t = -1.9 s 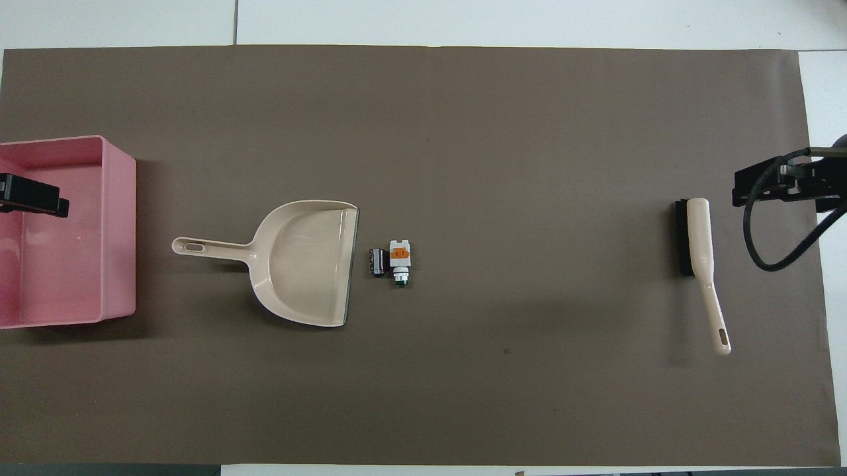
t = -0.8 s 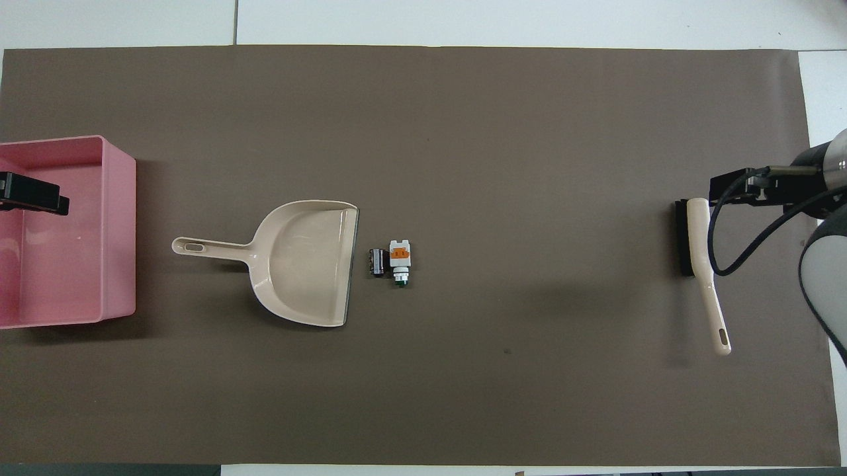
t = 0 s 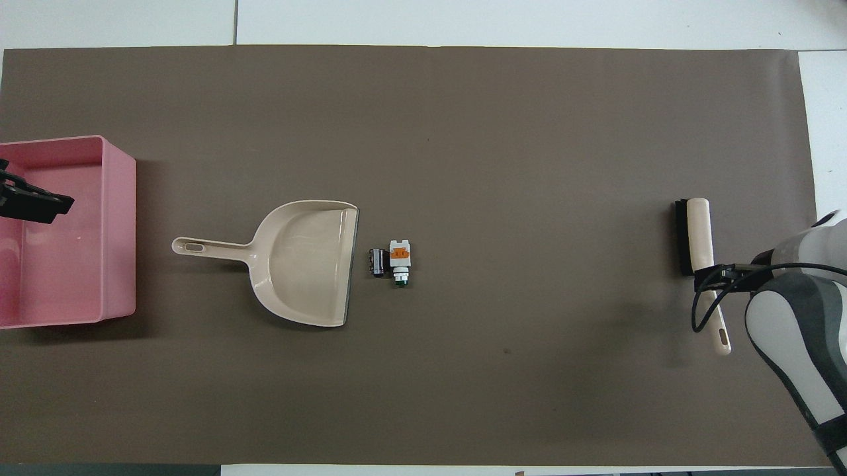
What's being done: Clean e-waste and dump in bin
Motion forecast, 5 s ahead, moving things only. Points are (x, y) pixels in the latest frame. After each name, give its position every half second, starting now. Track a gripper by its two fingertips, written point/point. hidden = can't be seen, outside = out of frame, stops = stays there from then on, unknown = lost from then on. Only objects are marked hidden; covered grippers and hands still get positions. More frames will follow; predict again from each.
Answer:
beige dustpan: (283, 262) (283, 262) (283, 262) (283, 262) (283, 262) (283, 262) (279, 250) (270, 250) (282, 261) stops
beige hand brush with black bristles: (701, 266) (701, 266) (701, 266) (701, 266) (701, 265) (693, 255) (637, 257) (549, 283) (471, 290) (416, 290) (364, 298)
small black electronic component: (377, 262) (377, 262) (377, 262) (377, 262) (377, 262) (377, 262) (377, 262) (377, 262) (377, 262) hidden (333, 267)
white push-button switch with orange and green parts: (400, 262) (400, 262) (400, 262) (400, 262) (400, 262) (400, 262) (400, 262) (400, 262) (400, 262) hidden (351, 265)
robot's left gripper: (61, 203)/outside (92, 236)/(67, 176) (182, 250)/(176, 194) (213, 261)/(210, 211) (222, 270)/(221, 222) (224, 272)/(223, 228) (225, 258)/(224, 240) (205, 246)/(207, 228) (220, 256)/(223, 238) (224, 264)/(227, 247) (226, 267)/(228, 250)
robot's right gripper: (750, 294)/(697, 288) (742, 308)/(692, 305) (735, 311)/(691, 308) (725, 310)/(692, 307) (713, 309)/(699, 308) (715, 300)/(701, 299) (663, 300)/(647, 301) (573, 325)/(558, 327) (497, 339)/(483, 341) (438, 335)/(424, 337) (382, 346)/(368, 347)

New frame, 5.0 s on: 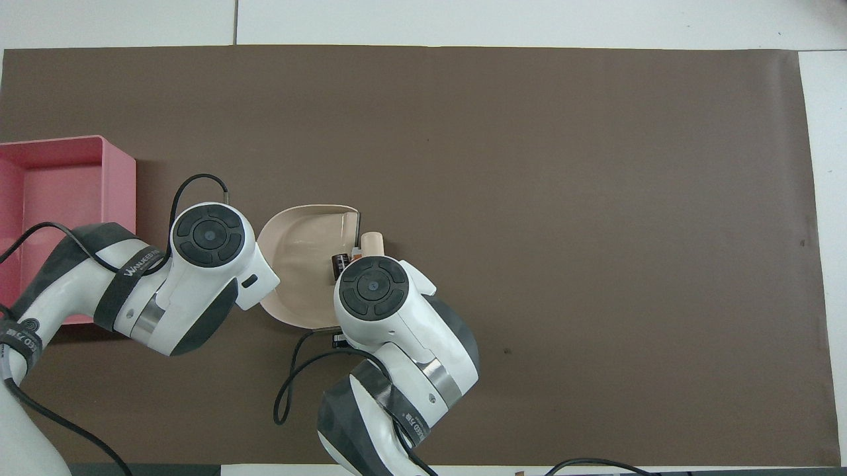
beige dustpan: (286, 266) (283, 265) (269, 259) (246, 250) (188, 234) (104, 232) (34, 232) (5, 228) (3, 216) hidden (12, 231)
beige hand brush with black bristles: (371, 297) (327, 296) (410, 271) (508, 246) (640, 232) (690, 245) (702, 254) (708, 261) stops
small black electronic component: (340, 266) (278, 278) (262, 273) (239, 266) (183, 255) (102, 255) (44, 255) hidden (75, 231) (85, 230) (90, 229)
white push-button switch with orange and green parts: (357, 264) (297, 266) (284, 259) (264, 250) (208, 237) (126, 234) (50, 233) (3, 229) (71, 237) (99, 244) (101, 246)
robot's left gripper: (226, 267)/(228, 250) (226, 267)/(228, 250) (217, 264)/(219, 247) (188, 255)/(189, 237) (126, 245)/(127, 226) (40, 249)/(41, 228) outside outside outside outside outside
robot's right gripper: (389, 345)/(375, 346) (314, 348)/(300, 346) (355, 339)/(339, 339) (528, 294)/(511, 293) (671, 278)/(655, 279) (710, 288)/(695, 288) (718, 298)/(704, 298) (726, 301)/(713, 302) (727, 303)/(713, 303) (737, 276)/(688, 282) (761, 208)/(698, 216)

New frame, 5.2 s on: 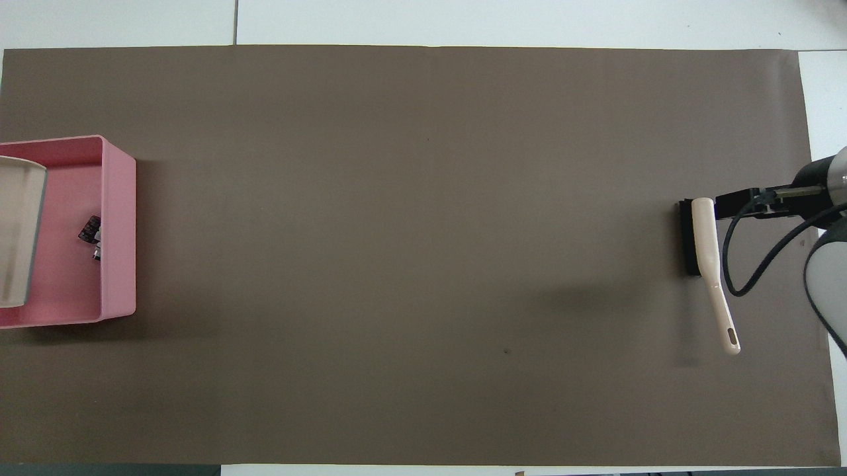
beige dustpan: (12, 231) (63, 237) (163, 248) (254, 251) (271, 261) stops
robot's left gripper: outside outside (125, 245)/(129, 225) (201, 252)/(203, 234) (213, 261)/(215, 243) (214, 264)/(217, 243) (178, 283)/(158, 236) (161, 273)/(106, 259) (117, 228)/(53, 230) (63, 201)/outside (64, 212)/outside
robot's right gripper: (791, 208)/(722, 211) outside/(771, 212) (835, 218)/(757, 213) stops

